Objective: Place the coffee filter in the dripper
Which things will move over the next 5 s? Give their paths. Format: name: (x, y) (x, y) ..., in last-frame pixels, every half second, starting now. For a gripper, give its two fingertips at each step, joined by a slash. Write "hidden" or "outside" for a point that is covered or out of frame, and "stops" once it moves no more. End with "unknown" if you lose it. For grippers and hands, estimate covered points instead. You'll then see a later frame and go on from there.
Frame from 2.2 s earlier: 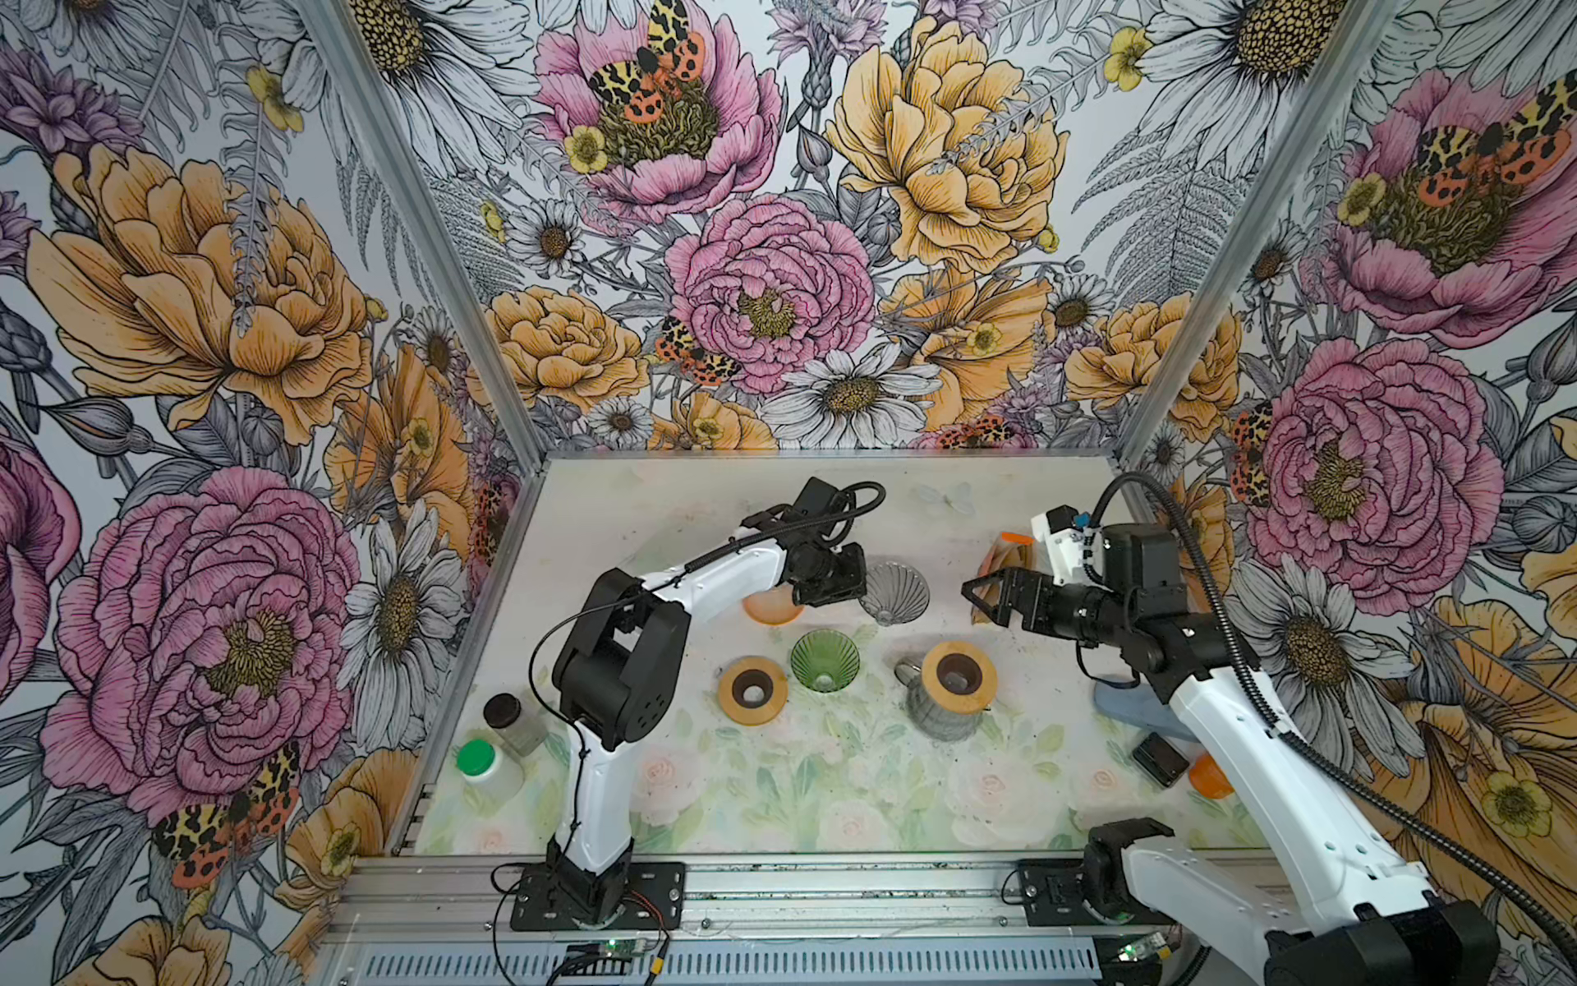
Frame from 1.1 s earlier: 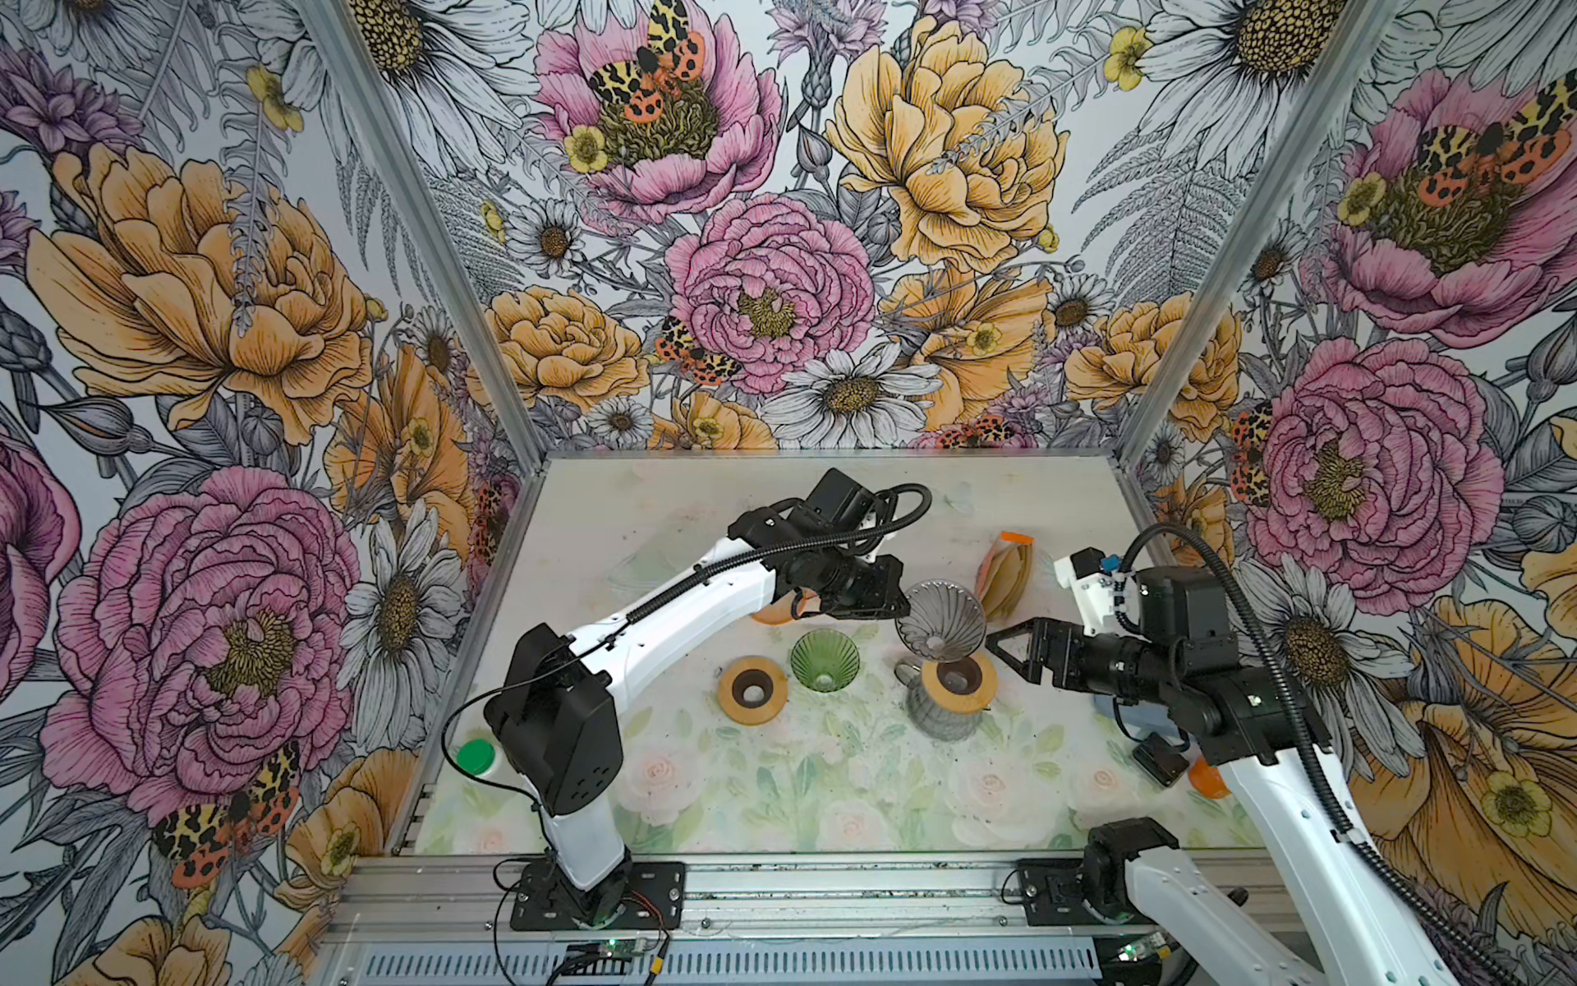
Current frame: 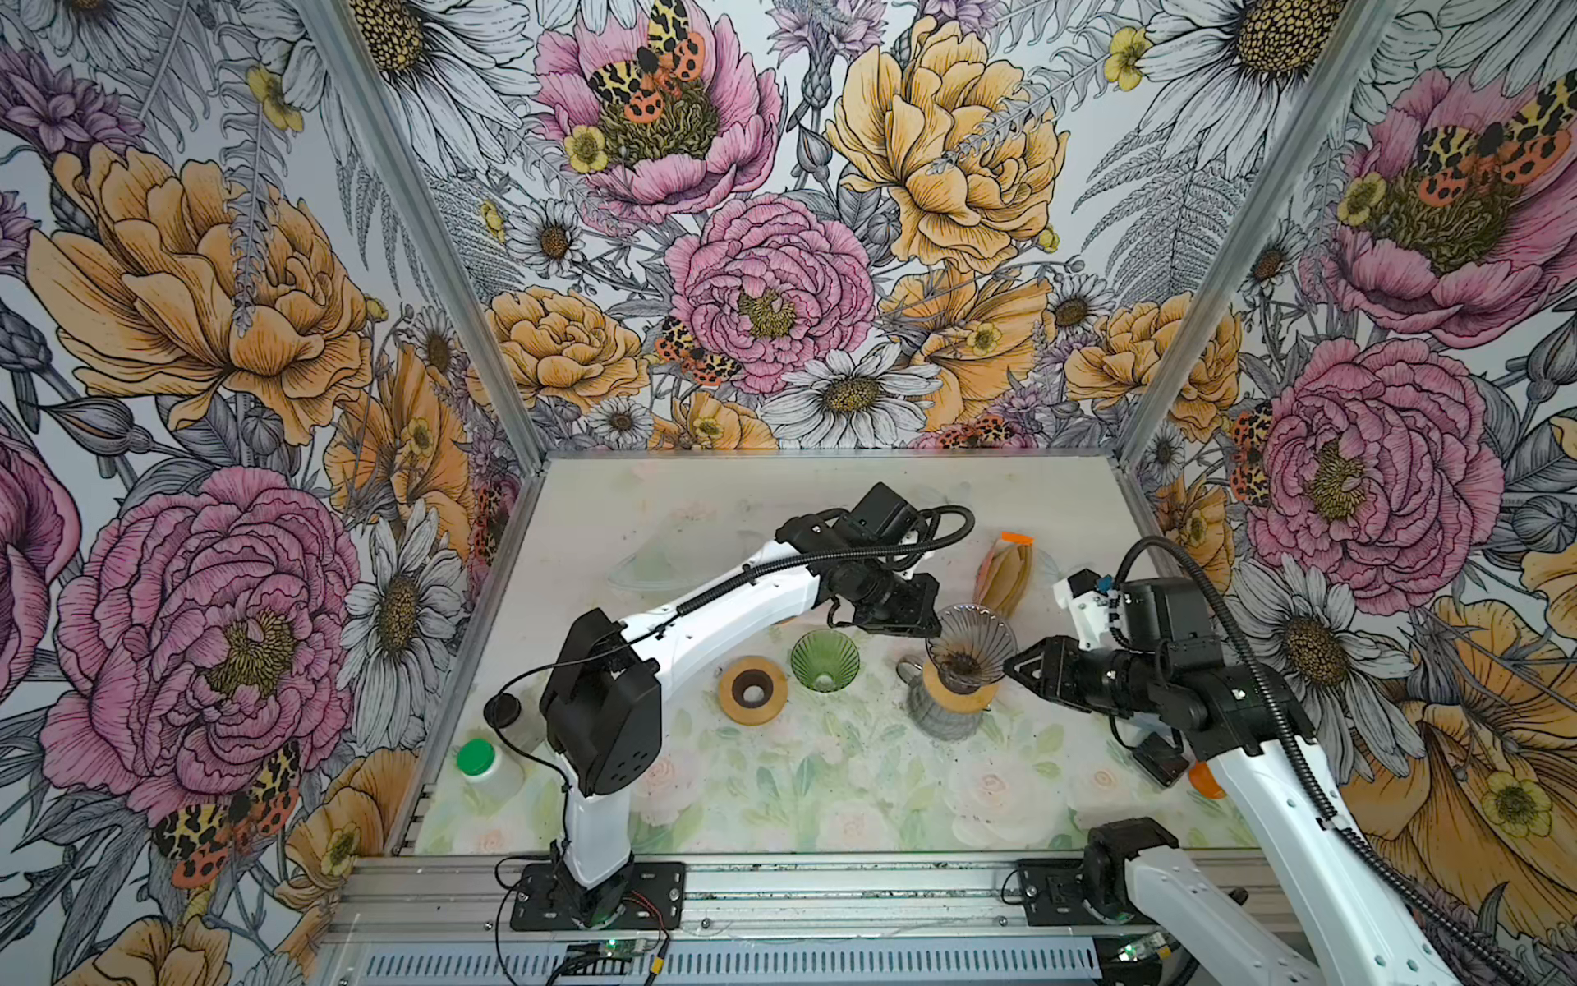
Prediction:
robot's left gripper: (936, 632)/(939, 632) (932, 639)/(935, 639) (931, 641)/(934, 641) (929, 641)/(937, 641) (934, 639)/(937, 639) (934, 635)/(941, 635) (934, 634)/(941, 635) (934, 630)/(947, 630) (912, 603)/(943, 604) (867, 587)/(927, 596) (858, 576)/(913, 584)
robot's right gripper: (1005, 667)/(1021, 672) (1009, 664)/(1018, 667) (1003, 663)/(1008, 665) (1002, 662)/(1006, 664) (1003, 654)/(1008, 655) (1005, 653)/(1007, 654) (1005, 654)/(1009, 655) (1005, 654)/(1012, 657) (1023, 600)/(1036, 606) (1033, 561)/(1048, 566) (1028, 552)/(1041, 556)

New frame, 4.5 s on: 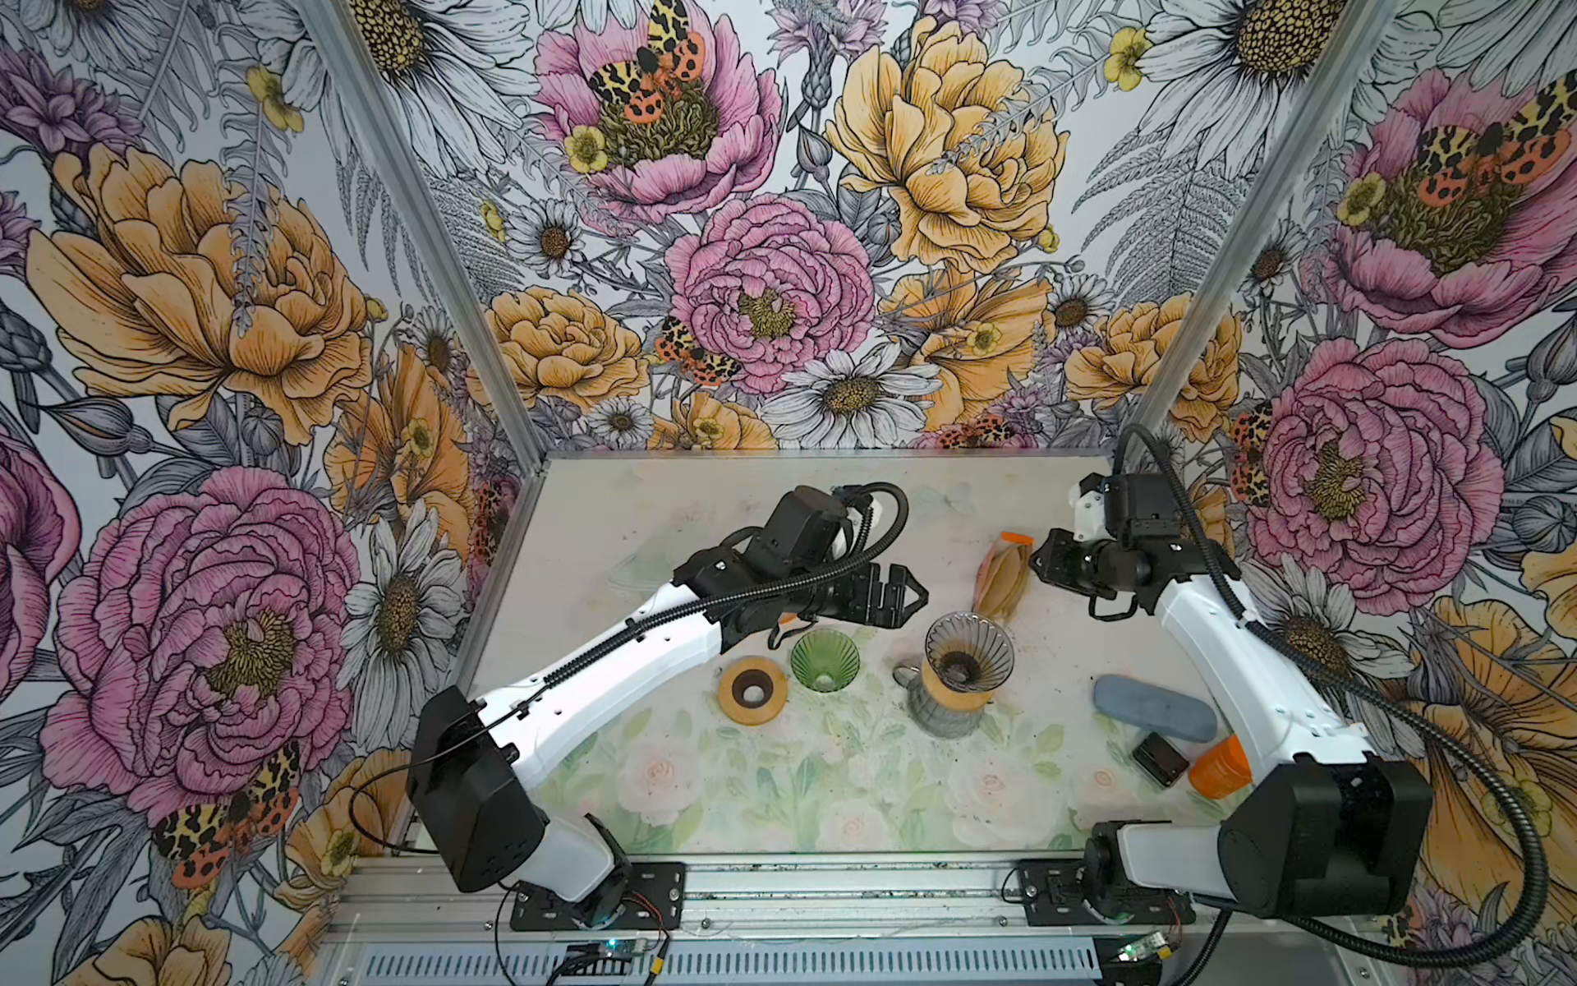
brown paper coffee filter: (1003, 579) (1003, 579) (1003, 579) (1003, 579) (1003, 577) (1004, 563) (1007, 545) (999, 544) (982, 595) (975, 649) (971, 650)
robot's right gripper: (1032, 560)/(1048, 565) (1027, 552)/(1041, 556) (1020, 552)/(1033, 556) (1016, 559)/(1019, 560) (1018, 555)/(1019, 556) (1031, 537)/(1032, 537) (1039, 516)/(1040, 516) (1027, 516)/(1029, 517) (1011, 573)/(1012, 573) (1005, 629)/(1006, 629) (1010, 624)/(1025, 628)

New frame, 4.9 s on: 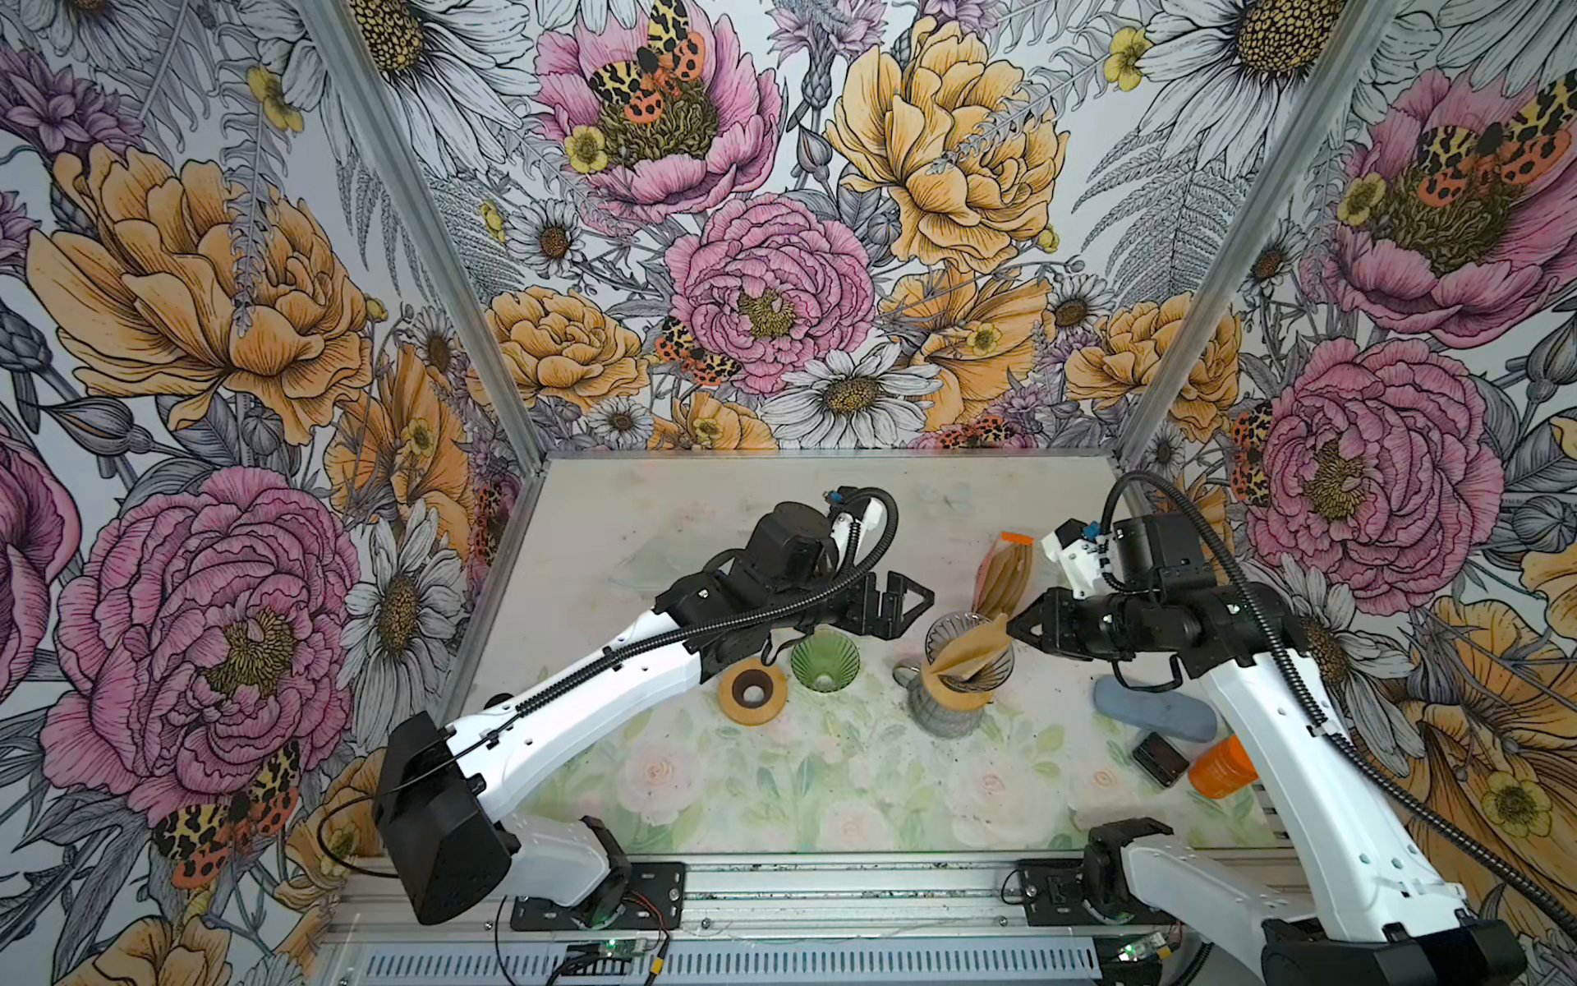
robot's left gripper: (876, 584)/(932, 600) (867, 598)/(928, 602) (872, 587)/(932, 596) (894, 591)/(954, 604) (906, 592)/(967, 608) (911, 611)/(971, 630) (901, 615)/(963, 633) (895, 615)/(957, 632) (885, 621)/(948, 637) stops
robot's right gripper: (1010, 628)/(1021, 630) (997, 592)/(1057, 607) (999, 584)/(1054, 608) (1000, 597)/(1059, 622) (995, 628)/(1056, 643) (993, 644)/(1056, 657) (980, 653)/(1045, 662) stops

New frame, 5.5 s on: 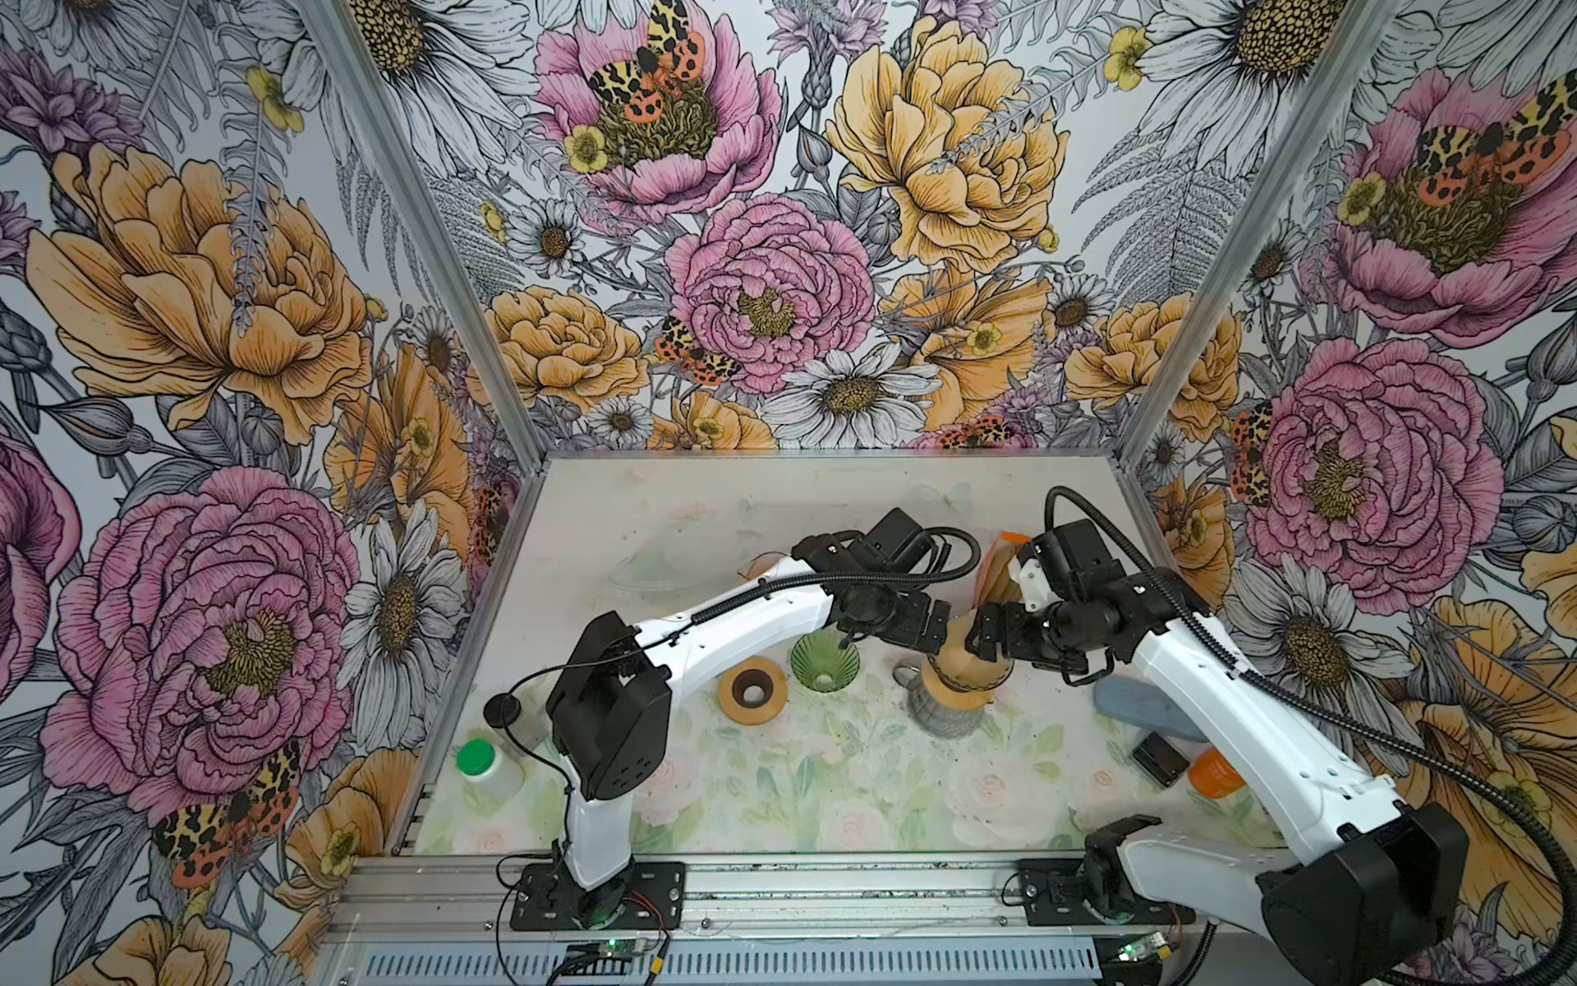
robot's right gripper: (968, 645)/(1029, 655) (969, 657)/(1031, 666) (972, 663)/(1034, 671) (971, 663)/(1033, 672) (979, 643)/(1037, 658) (982, 658)/(1038, 672) (977, 668)/(1034, 679) (973, 669)/(1029, 680) (969, 669)/(1024, 680) (977, 618)/(1030, 634) (984, 617)/(1041, 633)

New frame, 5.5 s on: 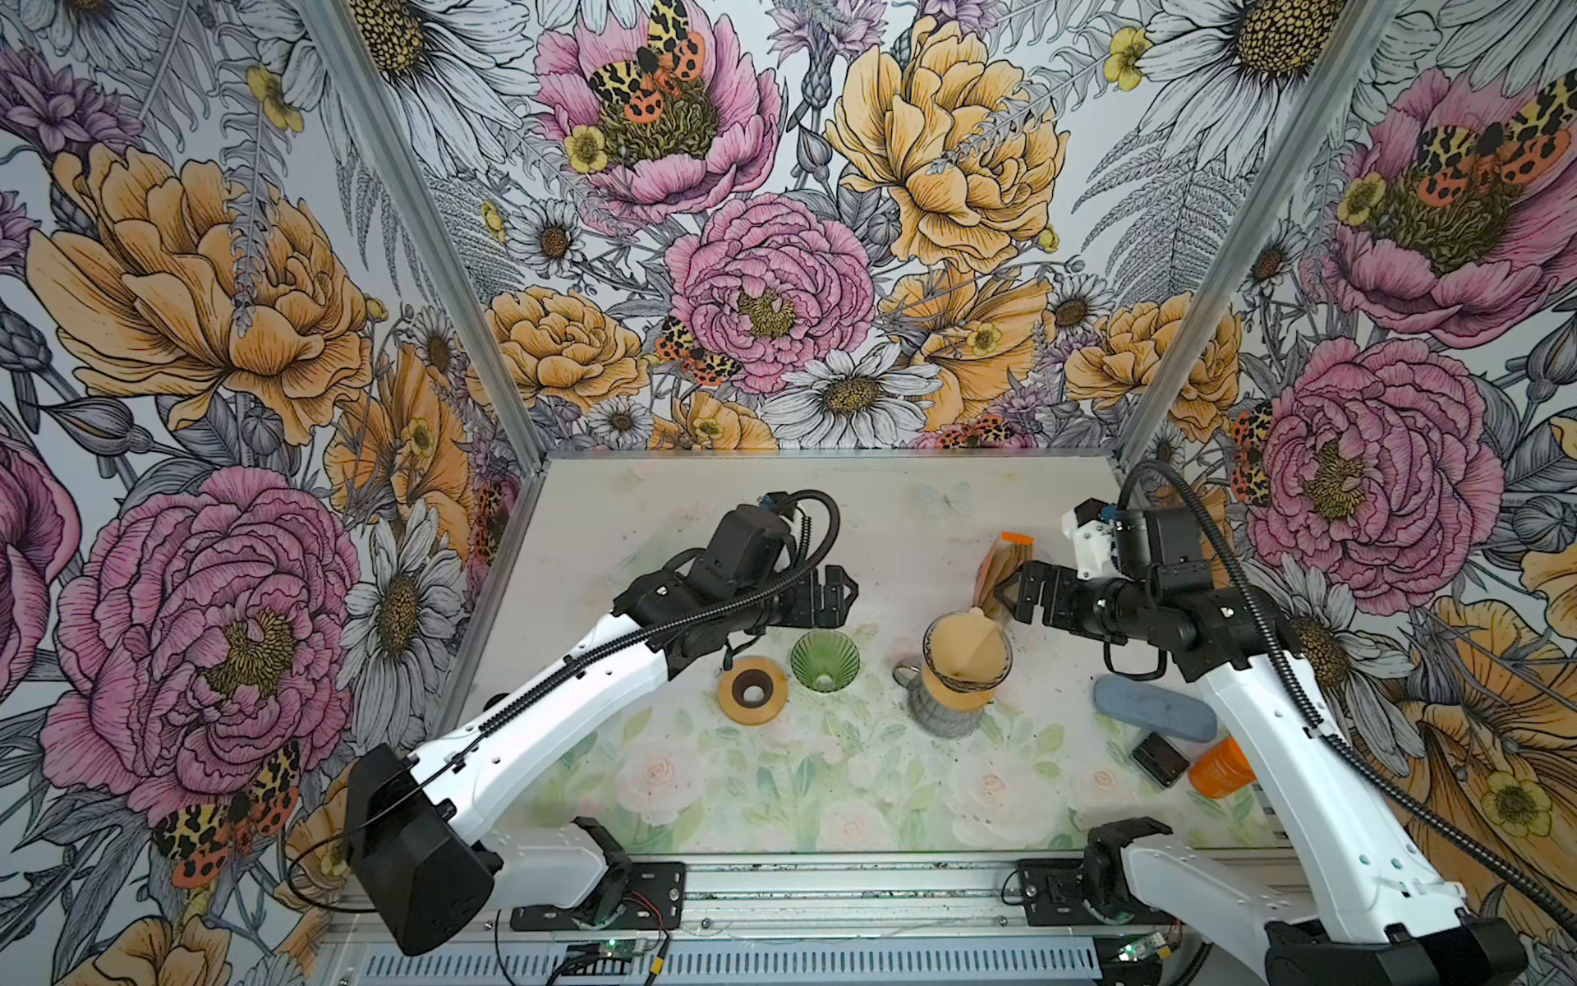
robot's left gripper: (792, 589)/(854, 590) (727, 606)/(784, 592) (704, 652)/(753, 625) (762, 609)/(815, 590) (795, 640)/(849, 626) (802, 644)/(856, 630) (803, 650)/(849, 637) (796, 659)/(842, 645) (758, 604)/(812, 585) (743, 596)/(797, 579) (746, 577)/(797, 562)
robot's right gripper: (997, 591)/(1057, 606) (1011, 578)/(1072, 592) (993, 604)/(1051, 612) (981, 610)/(1040, 615) stops

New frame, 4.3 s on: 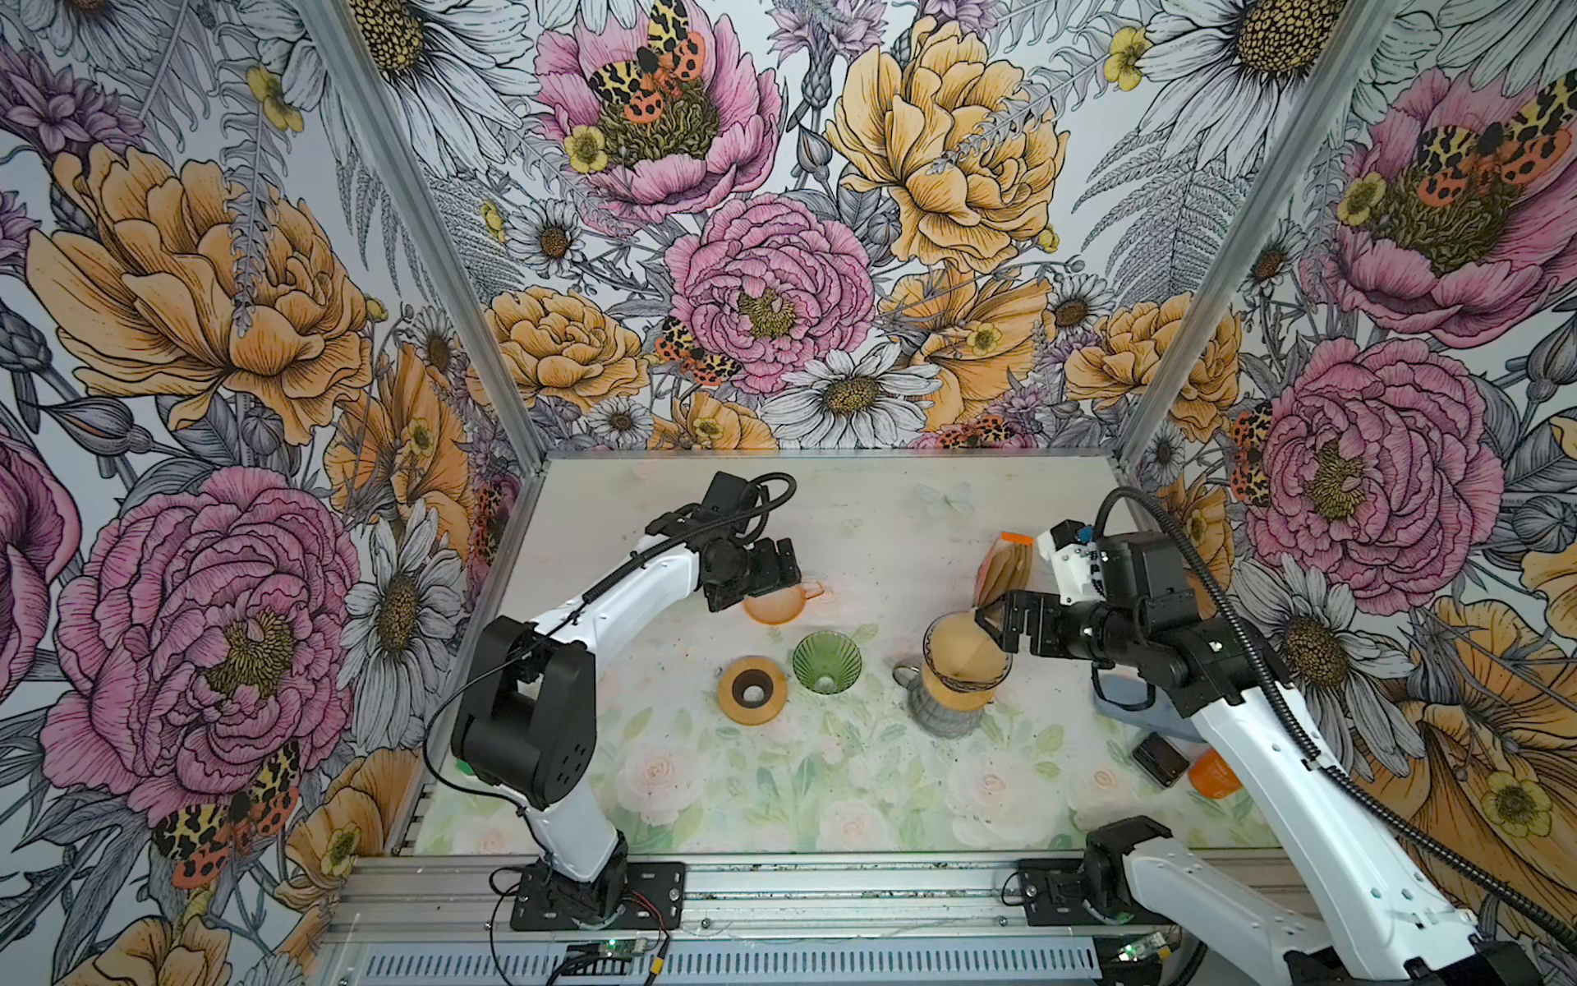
orange glass pitcher: (776, 589) (776, 589) (777, 588) (781, 586) (784, 583) (784, 586) (781, 595) (775, 611) (771, 624) stops
robot's left gripper: (745, 595)/(800, 576) (746, 584)/(798, 568) (747, 574)/(796, 562) (758, 554)/(800, 547) (759, 576)/(793, 570) (757, 579)/(778, 576) (753, 585)/(764, 583) (744, 604)/(754, 604) (742, 621)/(751, 621) (734, 629)/(746, 629) (734, 613)/(755, 612)

